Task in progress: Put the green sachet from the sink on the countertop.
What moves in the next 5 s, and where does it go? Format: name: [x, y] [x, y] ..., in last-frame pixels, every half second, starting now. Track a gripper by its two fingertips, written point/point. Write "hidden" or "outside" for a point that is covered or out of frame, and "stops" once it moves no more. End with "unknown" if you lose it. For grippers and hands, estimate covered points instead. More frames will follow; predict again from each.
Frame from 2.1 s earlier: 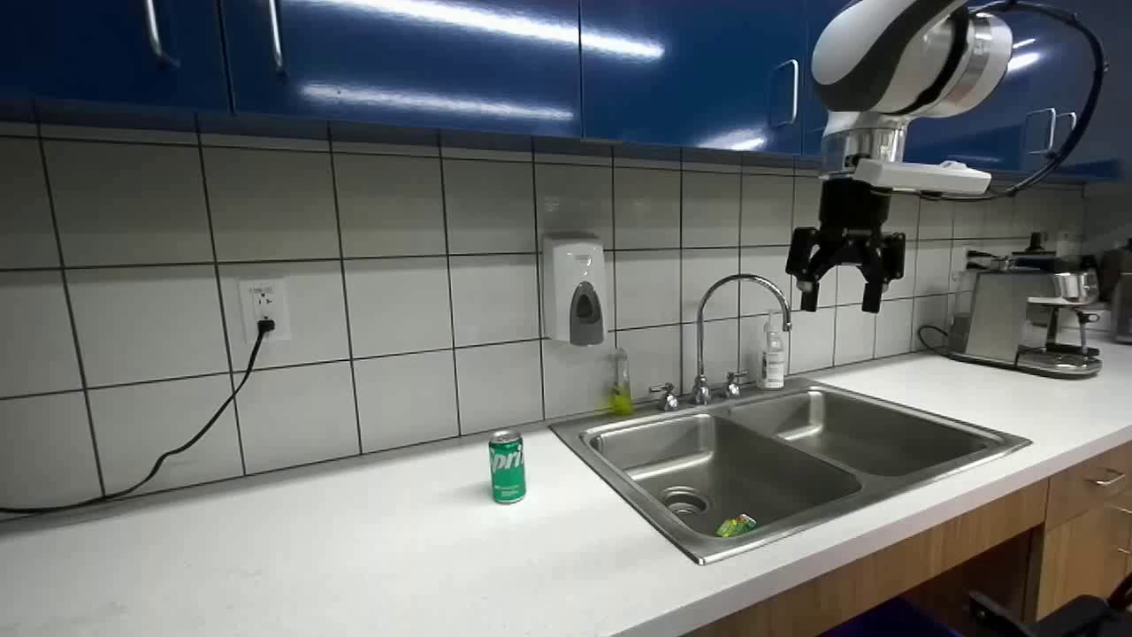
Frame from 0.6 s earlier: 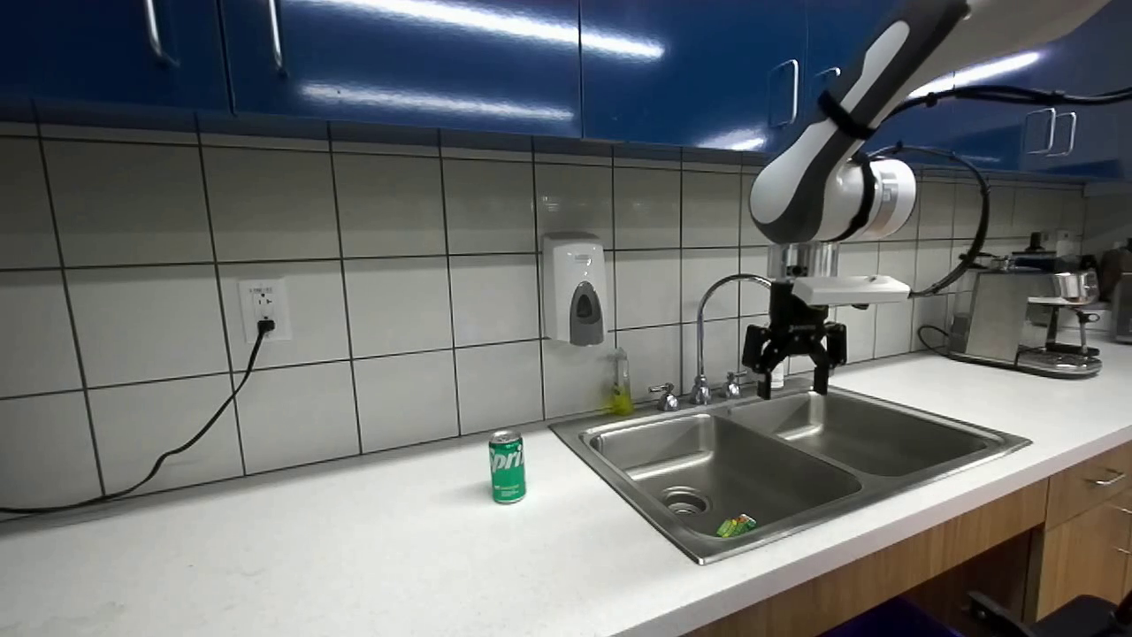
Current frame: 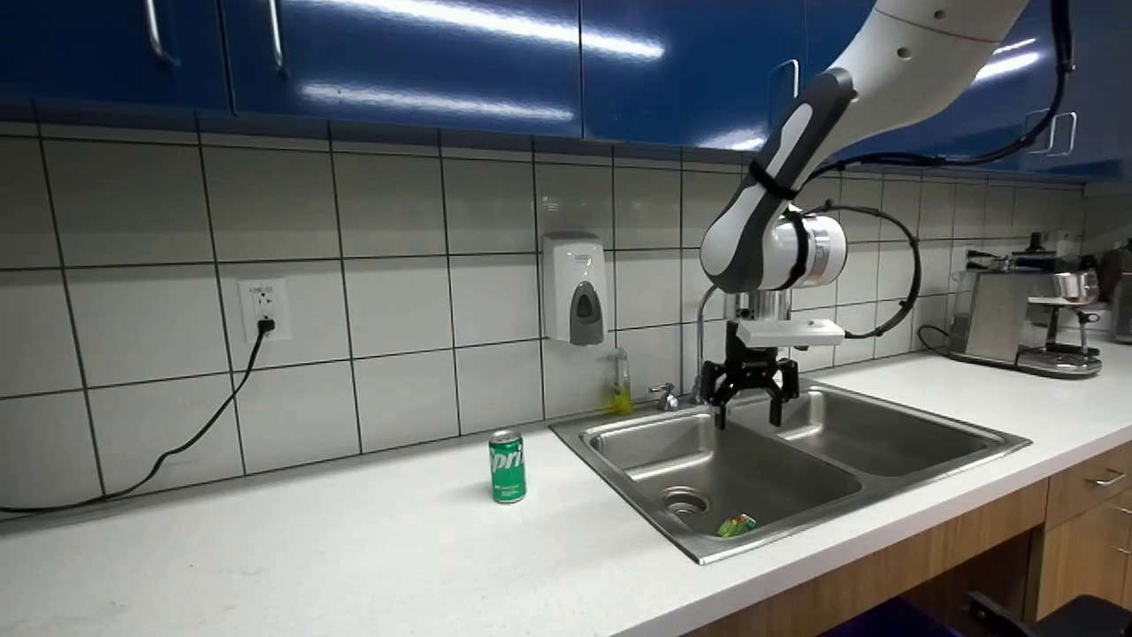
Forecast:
gripper: [772, 424]/[723, 428] [760, 441]/[711, 443] [760, 463]/[711, 464] [763, 487]/[714, 489] [765, 505]/[716, 508] stops

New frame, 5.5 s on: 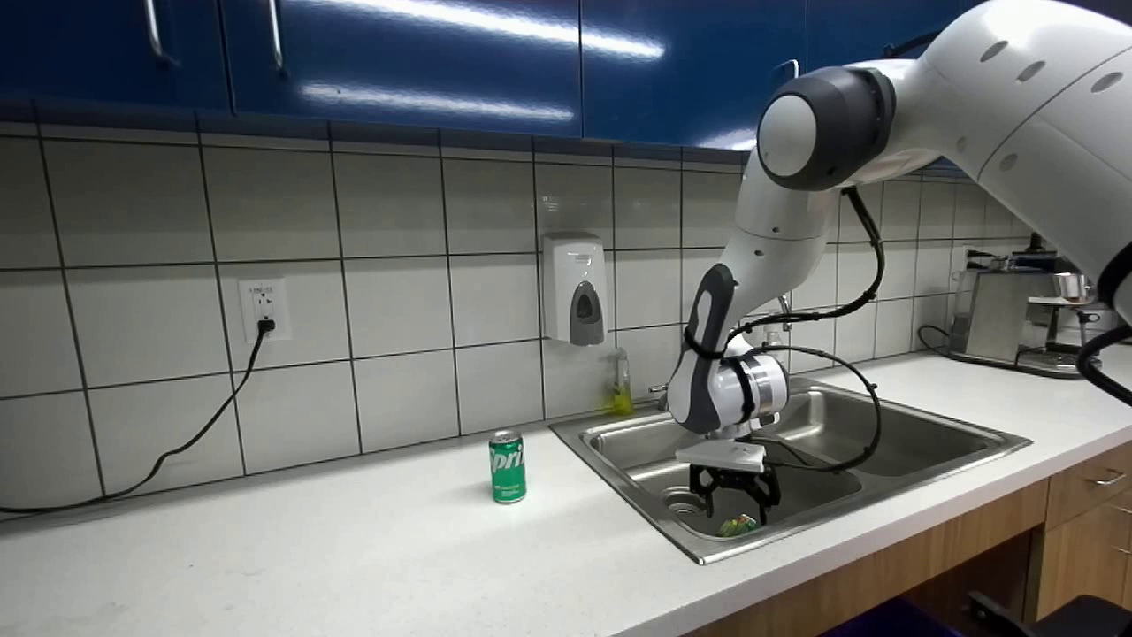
green sachet: [738, 529] [738, 529] [738, 529] [738, 529] [736, 529] [733, 527] [731, 513] [728, 497] [725, 492] [726, 474] [724, 462]
gripper: [763, 521]/[713, 515] [760, 524]/[711, 517] [760, 530]/[711, 524] [756, 537]/[717, 531] [746, 538]/[725, 534] [747, 533]/[726, 530] [743, 519]/[722, 516] [739, 497]/[719, 494] [738, 492]/[717, 489] [742, 471]/[721, 469] [738, 460]/[715, 459]

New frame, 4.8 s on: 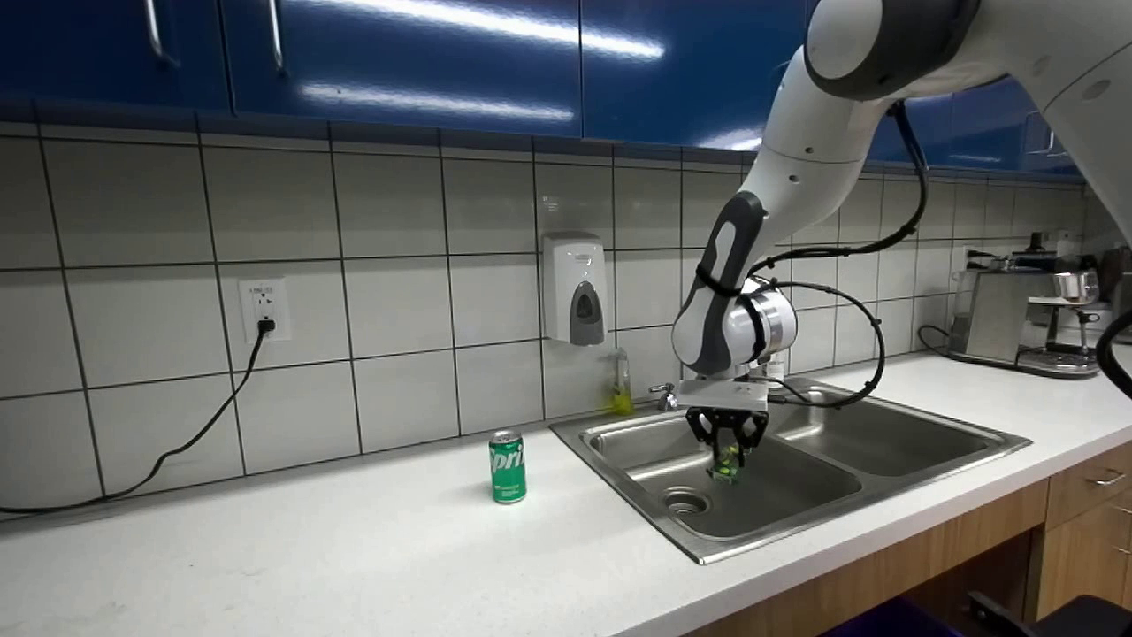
green sachet: [727, 464] [719, 460] [711, 457] [685, 463] [647, 478] [612, 501] [578, 525] [550, 542] [534, 559] [520, 575] [520, 575]
gripper: [741, 463]/[719, 461] [733, 457]/[710, 457] [720, 452]/[697, 454] [693, 457]/[669, 461] [655, 469]/[632, 475] [622, 494]/[599, 502] [581, 518]/[558, 528] [551, 533]/[528, 542] [534, 554]/[511, 564] [534, 558]/[501, 572] [541, 538]/[489, 559]

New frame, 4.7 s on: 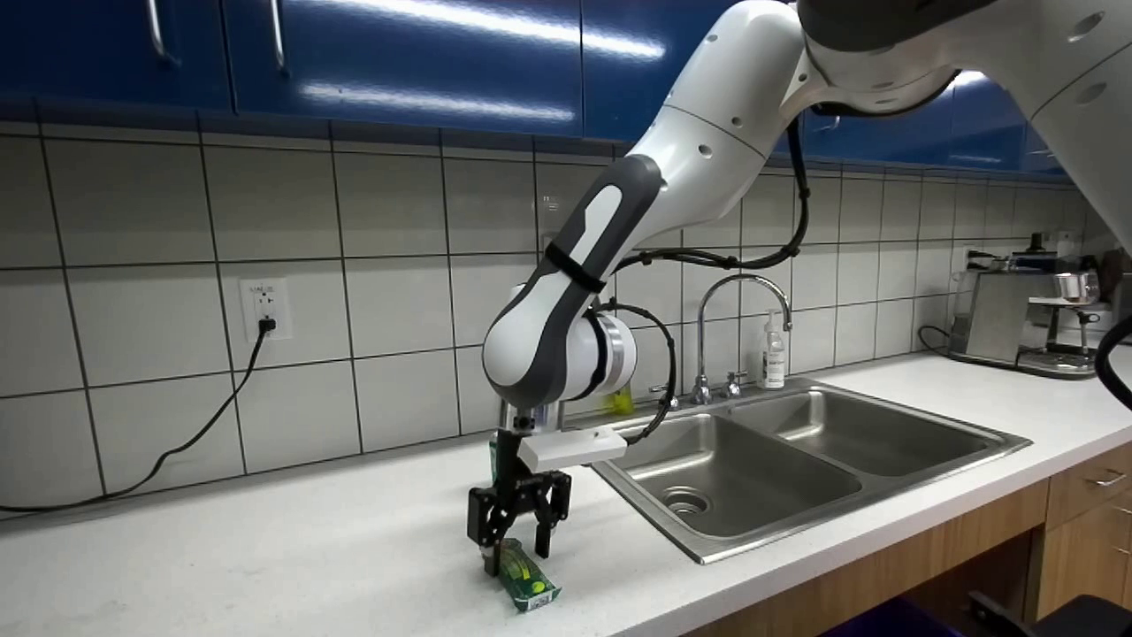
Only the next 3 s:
gripper: [539, 553]/[496, 570] [539, 528]/[486, 547] [561, 496]/[510, 513] [627, 471]/[575, 487] [692, 447]/[640, 462] [711, 439]/[658, 453] [711, 441]/[659, 455]

